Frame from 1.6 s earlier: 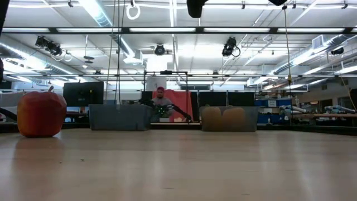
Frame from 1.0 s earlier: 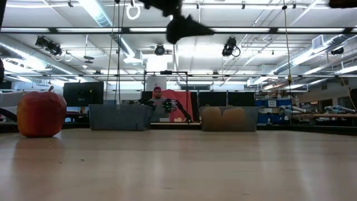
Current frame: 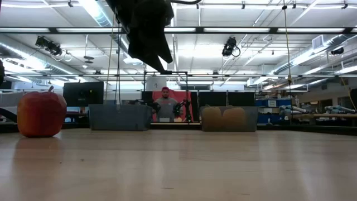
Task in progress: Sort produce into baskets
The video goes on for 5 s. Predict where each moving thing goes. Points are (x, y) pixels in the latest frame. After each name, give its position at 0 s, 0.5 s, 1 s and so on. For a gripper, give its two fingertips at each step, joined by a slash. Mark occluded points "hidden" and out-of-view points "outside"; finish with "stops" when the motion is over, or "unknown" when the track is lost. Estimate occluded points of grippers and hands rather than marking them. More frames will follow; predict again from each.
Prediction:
red-yellow apple: (42, 114) (42, 114) (42, 114) (42, 114) (50, 114) (165, 0) (181, 0) (196, 0) (215, 0) (284, 0) hidden
robot's left gripper: (163, 71)/(170, 63) (114, 82)/(116, 77) (86, 74)/(88, 69) (50, 100)/(52, 97) (53, 115)/(56, 109) (171, 8)/outside outside outside (202, 2)/outside (178, 50)/(179, 15) (147, 84)/(156, 54)
robot's right gripper: outside outside outside/(300, 33) outside/(275, 35) outside/(263, 28) outside outside/(210, 3) outside/(205, 4) outside/(201, 3) outside/(332, 18) outside

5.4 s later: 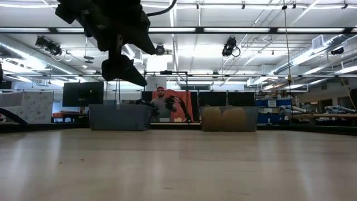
red bell pepper: hidden hidden hidden hidden hidden hidden hidden (84, 74) (95, 89) (109, 108) (114, 116)
robot's left gripper: (146, 84)/(154, 54) (124, 99)/(132, 73) (56, 73)/(51, 45) outside outside outside outside (68, 89)/(73, 76) (120, 86)/(128, 82) (113, 104)/(122, 103) (116, 94)/(126, 93)
robot's right gripper: outside outside outside outside outside outside outside outside/(271, 3) outside/(258, 23) (232, 19)/(248, 38) (240, 30)/(253, 47)

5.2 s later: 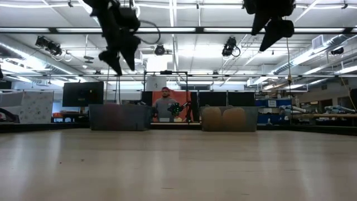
red bell pepper: hidden hidden hidden hidden hidden hidden (353, 124) (353, 124) (353, 124) (353, 124) (310, 104)
robot's left gripper: (121, 76)/(133, 71) (141, 50)/(155, 36) (167, 41)/(178, 19) (182, 49)/(186, 27) (177, 53)/(175, 35) (172, 57)/(172, 39) (182, 50)/(193, 28) (184, 59)/(201, 39) (162, 70)/(170, 54) (163, 69)/(155, 52) (158, 73)/(146, 57)
robot's right gripper: (253, 35)/(261, 51) (295, 31)/(284, 52) outside/(353, 61) outside outside outside (353, 58)/(353, 60) outside (320, 85)/outside (334, 94)/outside outside

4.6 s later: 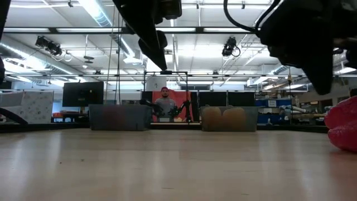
red bell pepper: (353, 124) (299, 99) (246, 74) (234, 52) (232, 32) (222, 23) (177, 62) (145, 92) (135, 112) (134, 119) (134, 119)
robot's left gripper: (165, 69)/(156, 52) (158, 73)/(147, 57) (168, 73)/(173, 59) (215, 33)/(227, 8) (221, 18)/outside (219, 21)/(224, 9) (180, 57)/(186, 52) (140, 87)/(146, 85) (130, 100)/(137, 99) (121, 81)/(129, 78) (86, 58)/(98, 51)
robot's right gripper: (325, 96)/outside outside (238, 69)/(248, 82) (236, 19)/(232, 30) (239, 1)/(235, 14) (231, 9)/(231, 21) (229, 27)/(241, 43) (226, 44)/(239, 57) (223, 47)/(234, 60) (224, 45)/(233, 59) (233, 49)/(237, 61)

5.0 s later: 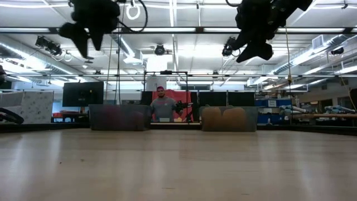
red bell pepper: hidden hidden hidden hidden hidden hidden (54, 104) (149, 94) (141, 98) (132, 103) (129, 117)
robot's left gripper: (86, 58)/(98, 51) outside/(3, 43) outside outside outside outside (66, 112)/(79, 99) (148, 88)/(154, 78) (136, 91)/(142, 84) (128, 98)/(134, 95) (135, 78)/(141, 75)
robot's right gripper: (233, 49)/(237, 61) (236, 47)/(236, 58) (240, 44)/(240, 58) (247, 45)/(247, 61) (246, 39)/(245, 56) (234, 37)/(235, 53) (234, 35)/(236, 53) (239, 28)/(240, 49) (233, 37)/(238, 55) (236, 43)/(242, 60) (257, 76)/(261, 81)

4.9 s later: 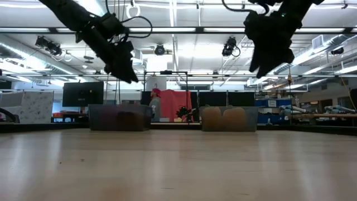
round red tomato: hidden hidden hidden hidden hidden hidden (228, 16) (214, 19) (180, 45) (140, 84) (125, 77)
robot's left gripper: (131, 83)/(137, 83) (158, 64)/(157, 55) (203, 40)/(207, 24) (220, 23)/outside (220, 17)/outside (223, 4)/outside (220, 26)/outside (223, 25)/outside (192, 64)/(195, 46) (131, 98)/(141, 97) (128, 89)/(137, 87)
robot's right gripper: (250, 71)/(257, 77) (294, 62)/(288, 73) outside outside outside outside (262, 8)/(261, 10) (227, 6)/(227, 8) (222, 36)/(230, 49) (218, 62)/(233, 73) (216, 42)/(226, 54)

